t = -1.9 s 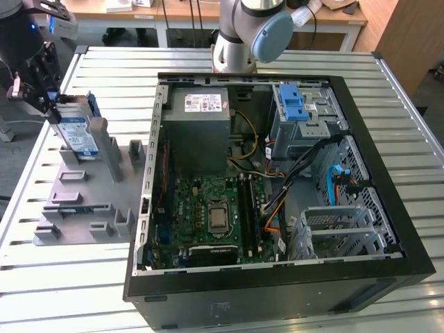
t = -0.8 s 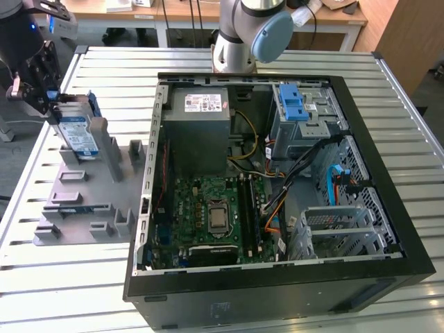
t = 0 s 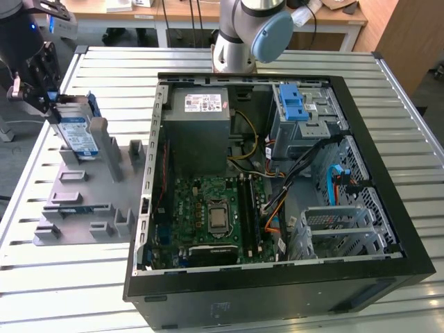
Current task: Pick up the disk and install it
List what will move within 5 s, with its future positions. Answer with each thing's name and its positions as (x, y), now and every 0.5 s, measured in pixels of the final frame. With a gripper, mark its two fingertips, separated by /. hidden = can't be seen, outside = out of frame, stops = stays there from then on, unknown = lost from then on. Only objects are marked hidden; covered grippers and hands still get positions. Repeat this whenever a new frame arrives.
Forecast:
hard disk in blue caddy: (78, 128) (77, 128) (77, 127) (77, 126) (76, 125) (75, 122) (74, 120) (73, 117) (71, 114) (71, 113) (70, 111)
black robot gripper: (55, 123)/(59, 113) (55, 122)/(58, 112) (54, 121)/(58, 112) (54, 120)/(57, 111) (53, 119)/(56, 109) (51, 116)/(55, 106) (50, 113)/(53, 103) (48, 110)/(51, 100) (46, 107)/(50, 97) (44, 105)/(49, 95) (43, 103)/(47, 93)

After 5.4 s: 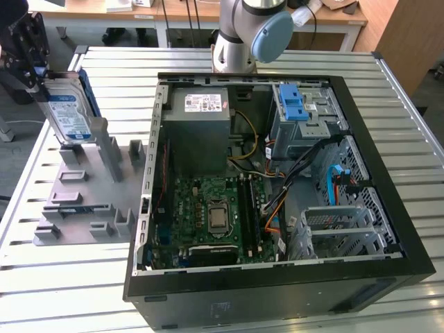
hard disk in blue caddy: (69, 110) (68, 107) (68, 105) (67, 104) (67, 104) (67, 103) (67, 102) stops
black robot gripper: (42, 101)/(46, 92) (41, 99)/(45, 89) (40, 97)/(44, 87) (39, 95)/(43, 85) (39, 95)/(43, 85) (39, 94)/(43, 85) (38, 93)/(42, 83) stops

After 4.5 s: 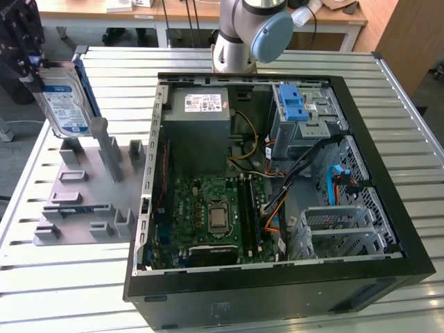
hard disk in blue caddy: (66, 101) (66, 100) (65, 99) (65, 98) (64, 96) (63, 95) (63, 93) (62, 91) (61, 89) (61, 88) (60, 86)
black robot gripper: (37, 92)/(42, 82) (37, 90)/(41, 81) (36, 89)/(40, 80) (36, 88)/(40, 78) (35, 86)/(39, 76) (34, 84)/(38, 75) (33, 82)/(37, 73) (31, 80)/(36, 70) (31, 78)/(35, 69) (30, 77)/(35, 67) (29, 75)/(34, 65)

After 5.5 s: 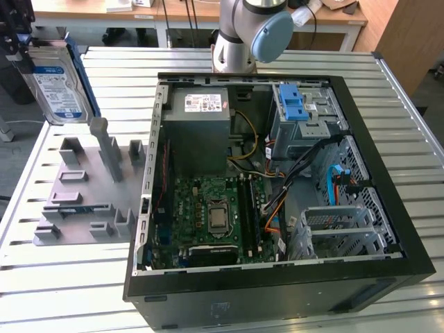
hard disk in blue caddy: (60, 85) (59, 82) (58, 80) (58, 79) (57, 77) (56, 74) (55, 71) (54, 69) (53, 67) (52, 65) (52, 63)
black robot gripper: (28, 73)/(33, 63) (26, 71)/(31, 61) (25, 68)/(30, 59) (24, 66)/(29, 57) (23, 64)/(28, 54) (21, 61)/(26, 51) (20, 58)/(25, 48) (18, 55)/(23, 46) (17, 53)/(22, 43) (16, 51)/(21, 41) (14, 49)/(19, 39)

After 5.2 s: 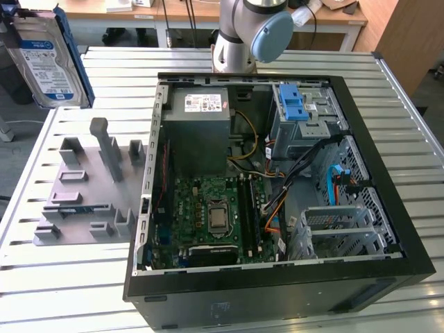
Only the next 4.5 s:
hard disk in blue caddy: (51, 62) (50, 60) (49, 58) (48, 55) (47, 52) (45, 49) (43, 44) (41, 39) (38, 34) (36, 29)
black robot gripper: (14, 48)/(19, 38) (13, 45)/(18, 36) (11, 42)/(16, 33) (9, 39)/(15, 30) (7, 36)/(13, 26) (5, 31)/(11, 22) (3, 26)/(9, 17) (1, 20)/(6, 11) (0, 15)/(3, 6) outside

